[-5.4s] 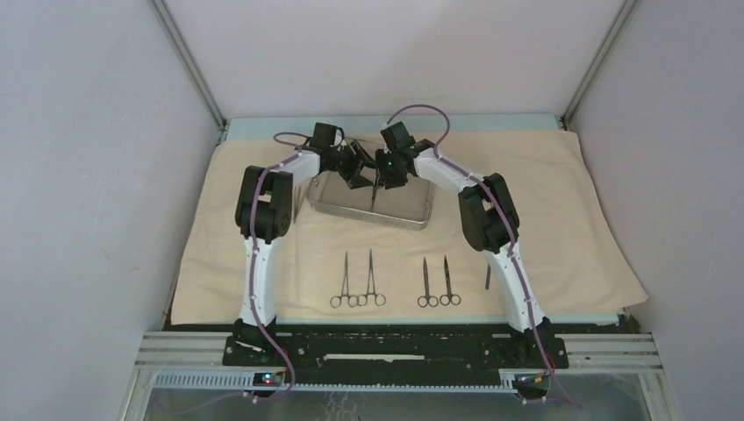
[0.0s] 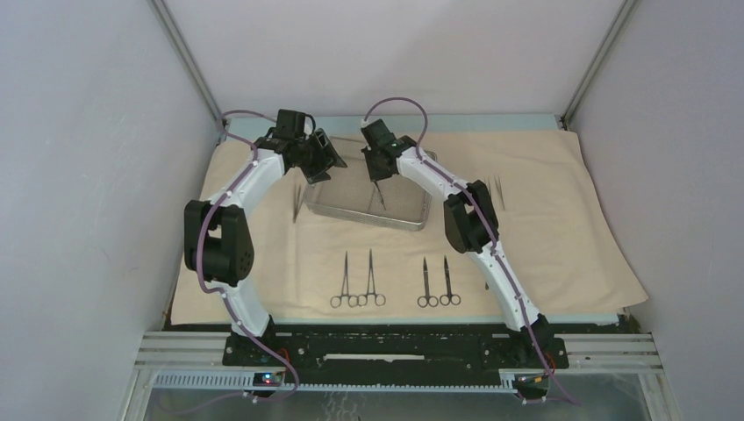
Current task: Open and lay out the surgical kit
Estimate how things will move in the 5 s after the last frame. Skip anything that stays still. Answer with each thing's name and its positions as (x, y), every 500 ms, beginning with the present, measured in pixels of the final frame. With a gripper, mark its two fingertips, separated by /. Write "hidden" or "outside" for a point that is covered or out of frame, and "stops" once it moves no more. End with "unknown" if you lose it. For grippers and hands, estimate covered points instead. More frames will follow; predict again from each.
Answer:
slim dark scalpel handle: (379, 192) (380, 193) (381, 194) (383, 195) (384, 196) (385, 197) (386, 198) (387, 199) stops
robot's left gripper: (330, 176)/(345, 165) (332, 177)/(347, 166) (333, 176)/(348, 166) (340, 181)/(355, 171) (344, 200)/(359, 191) (355, 217)/(371, 208) (351, 221)/(368, 214) (347, 217)/(363, 209) stops
robot's right gripper: (377, 179)/(377, 179) (378, 181)/(379, 181) (378, 183)/(383, 182) (379, 197)/(383, 195) (392, 198)/(392, 198) (394, 201)/(394, 201) (394, 196)/(394, 196) (386, 189)/(391, 187) (382, 192)/(387, 188) stops

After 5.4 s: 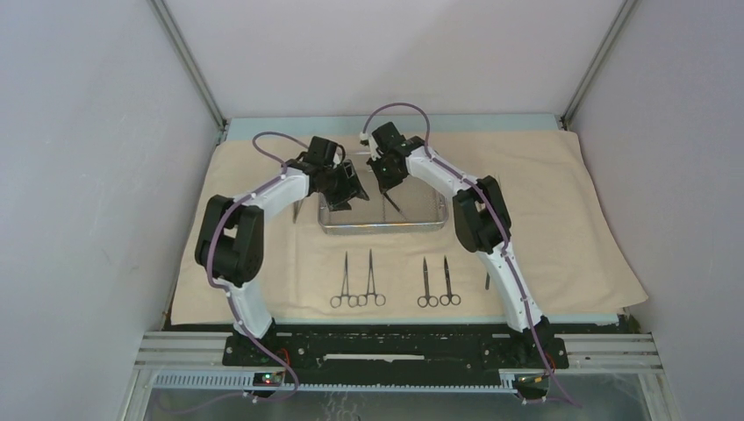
robot's left gripper: (351, 207)/(367, 198) (360, 198)/(375, 189) (365, 198)/(380, 190) (365, 198)/(379, 189) (365, 193)/(379, 184) (364, 201)/(379, 193) (362, 195)/(377, 186) stops

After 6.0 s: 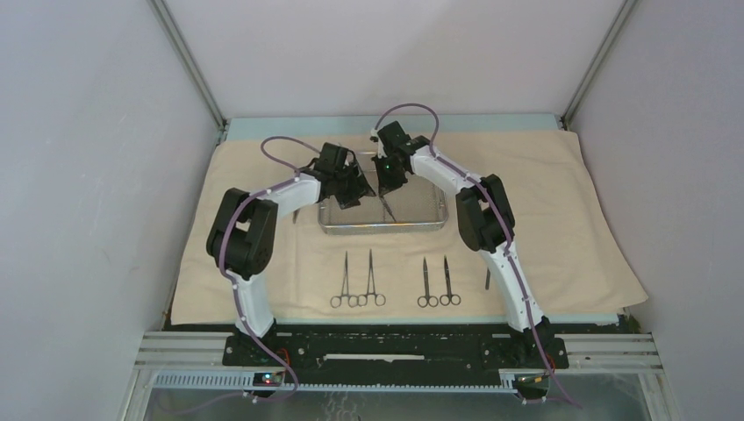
robot's left gripper: (361, 202)/(374, 194) (365, 206)/(378, 199) (368, 203)/(379, 198) (372, 203)/(378, 200) (373, 203)/(378, 201) (371, 204)/(377, 201) (355, 186)/(363, 181) (322, 188)/(333, 181) stops
robot's right gripper: (381, 194)/(381, 194) (379, 195)/(379, 195) (376, 196)/(376, 196) (374, 196)/(374, 196) (373, 197)/(373, 197) (373, 200)/(373, 200) (377, 197)/(385, 197) (359, 191)/(370, 186) (370, 192)/(376, 188) stops

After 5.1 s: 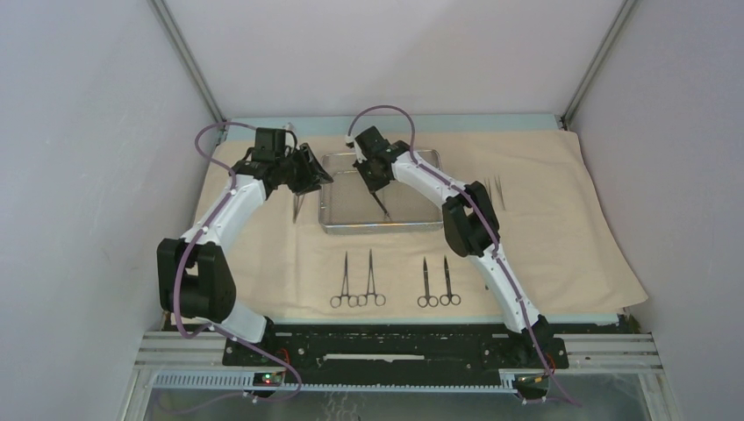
robot's left gripper: (320, 186)/(331, 179) (327, 189)/(337, 182) (339, 192)/(349, 185) (344, 191)/(353, 184) (351, 192)/(361, 184) (353, 201)/(363, 194) (360, 187)/(372, 181) (370, 192)/(379, 189) (377, 192)/(377, 192) (381, 194)/(381, 194) (366, 181)/(367, 181)
robot's right gripper: (374, 190)/(374, 190) (375, 189)/(376, 189) (376, 191)/(383, 188) (377, 199)/(382, 197) (379, 196)/(379, 196) (377, 196)/(377, 196) (400, 188)/(402, 188) (413, 188)/(422, 188) (408, 188)/(417, 188) (394, 205)/(407, 203) (378, 212)/(389, 208)

